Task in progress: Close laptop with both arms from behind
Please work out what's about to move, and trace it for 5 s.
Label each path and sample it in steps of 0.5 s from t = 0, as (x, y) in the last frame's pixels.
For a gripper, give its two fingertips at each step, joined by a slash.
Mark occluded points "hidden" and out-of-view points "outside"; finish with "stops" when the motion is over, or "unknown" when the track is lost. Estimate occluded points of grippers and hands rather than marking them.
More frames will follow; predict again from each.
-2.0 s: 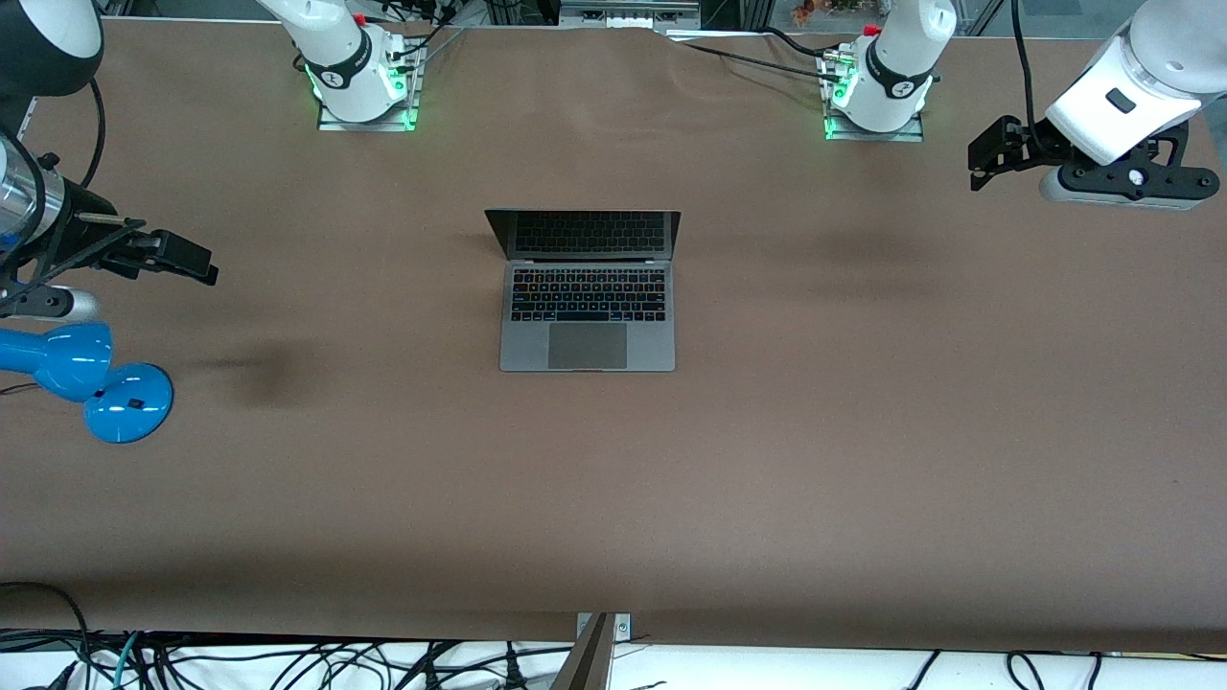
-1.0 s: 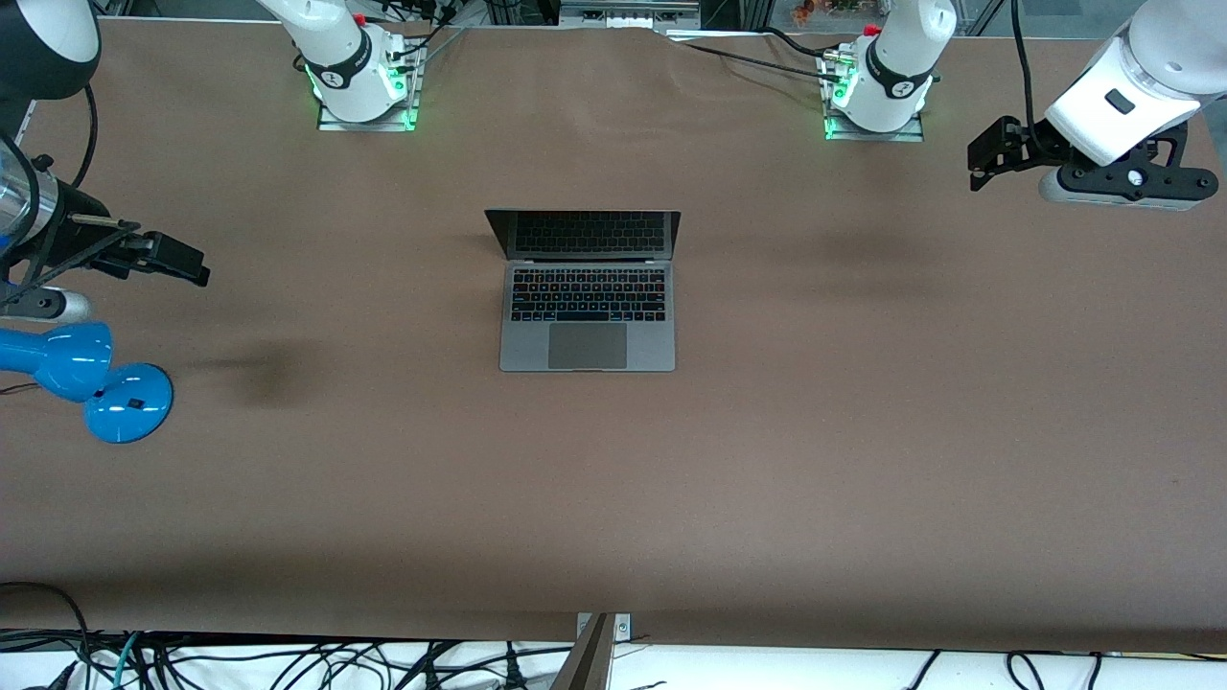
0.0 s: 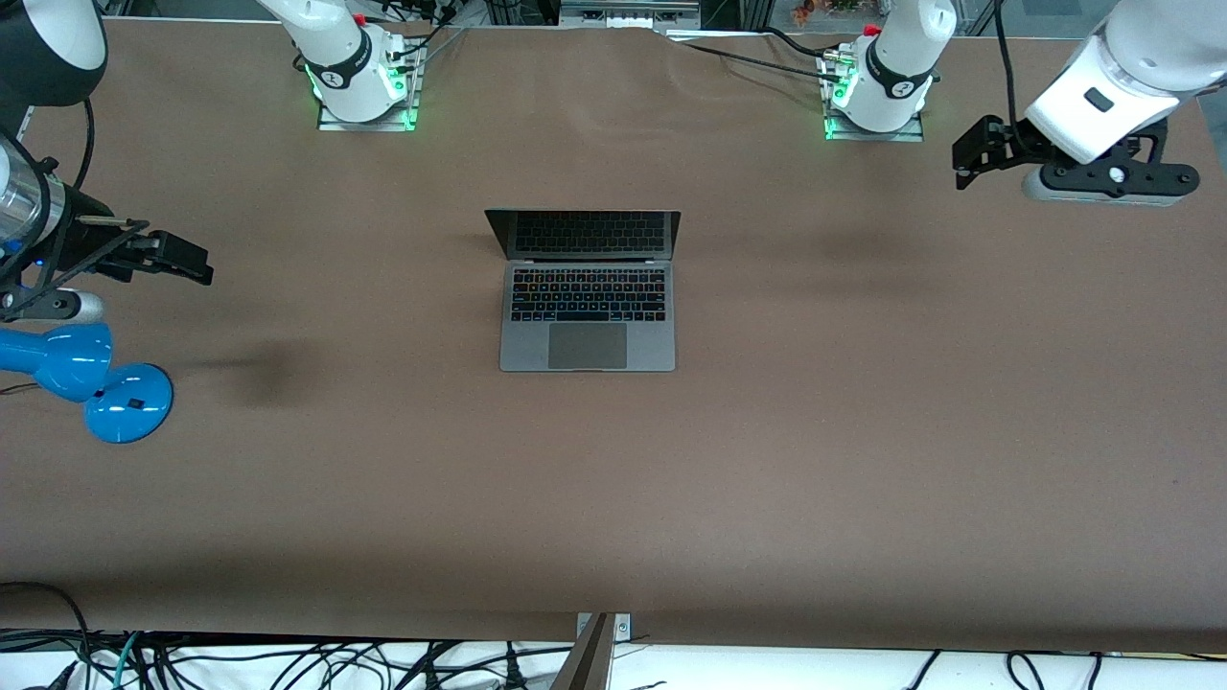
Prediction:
robot's left gripper: (961, 182)/(1041, 186) (893, 172)/(968, 177) (841, 170)/(914, 174) (776, 148)/(846, 151) (710, 147)/(774, 151) (688, 165)/(734, 166) (683, 170)/(685, 170) (670, 183)/(670, 183) (669, 195)/(669, 195) (667, 210)/(668, 210) (671, 240)/(671, 240)
robot's right gripper: (134, 275)/(208, 278) (153, 273)/(224, 274) (309, 262)/(372, 246) (396, 232)/(458, 216) (447, 211)/(503, 198) (496, 191)/(505, 190) (497, 178)/(502, 178) (499, 185)/(504, 185) (497, 208)/(502, 208) (498, 229)/(504, 228) (496, 255)/(502, 255)

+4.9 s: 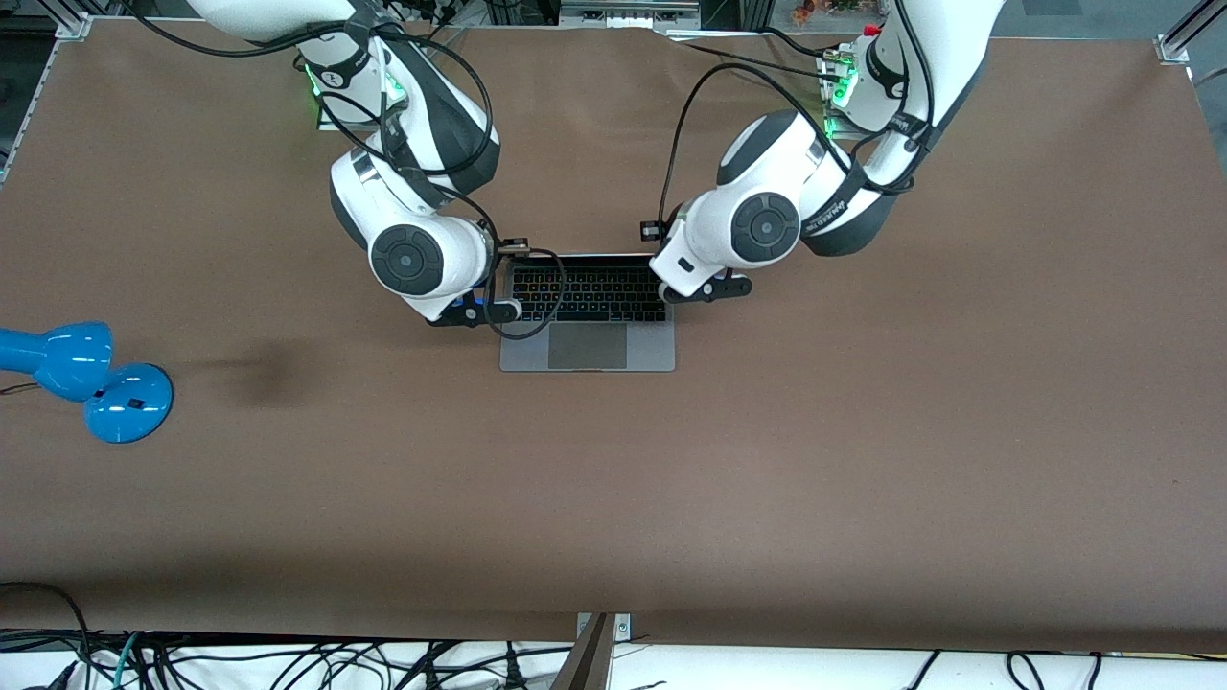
robot's left gripper: (666, 228)/(667, 228) (672, 265)/(672, 265) (671, 278)/(672, 278) (672, 300)/(673, 300) (667, 314)/(668, 314) (666, 325)/(667, 325) (666, 331)/(666, 331) (665, 336)/(665, 335) (664, 337)/(665, 336) (652, 348)/(681, 341) (672, 329)/(726, 318)
robot's right gripper: (494, 248)/(500, 248) (501, 266)/(507, 266) (498, 292)/(504, 291) (505, 306)/(510, 305) (508, 318)/(513, 317) (512, 329)/(517, 328) (518, 343)/(523, 343) (520, 348)/(524, 347) (521, 348)/(525, 348) (507, 346)/(517, 345) (423, 319)/(475, 314)

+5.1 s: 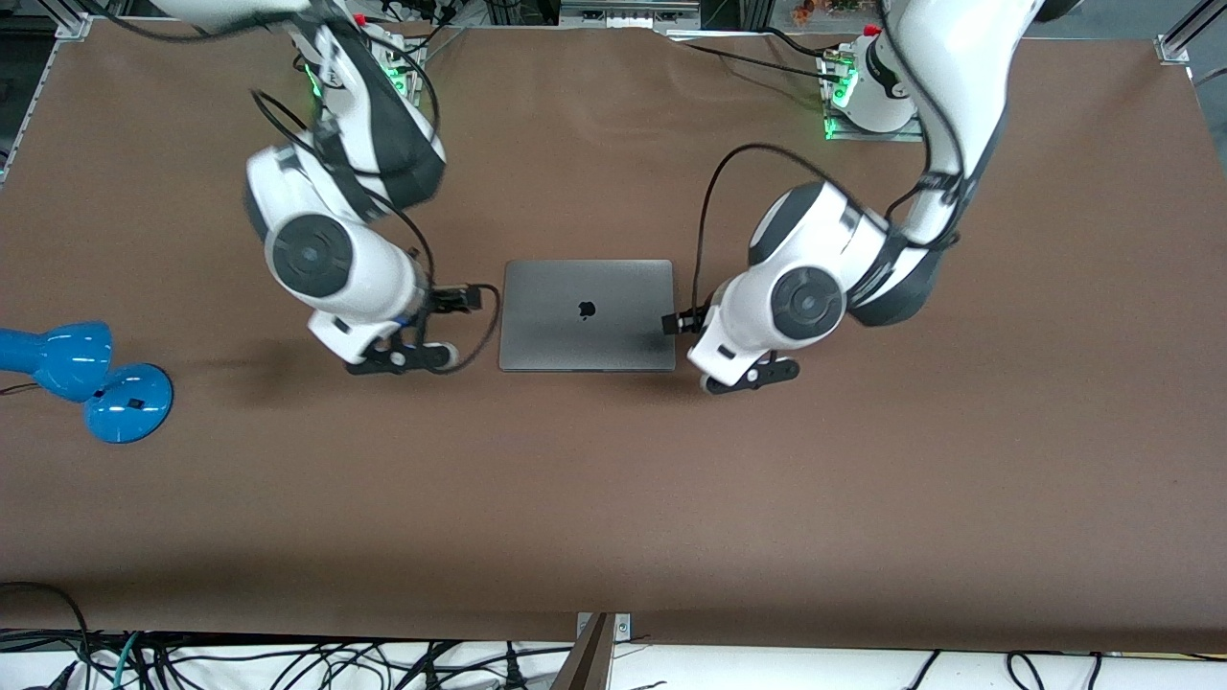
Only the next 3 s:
robot's left gripper: (678, 322)/(733, 312) (762, 263)/(826, 258) (834, 209)/(901, 205) (891, 185)/(964, 181) (945, 198)/(1023, 193) (999, 207)/(1084, 203) (1025, 216)/(1111, 213)
robot's right gripper: (402, 311)/(461, 306) (293, 262)/(363, 265) (177, 227)/(252, 236) (109, 222)/(184, 235) (85, 225)/(159, 241) (89, 231)/(163, 247) (92, 234)/(165, 249)

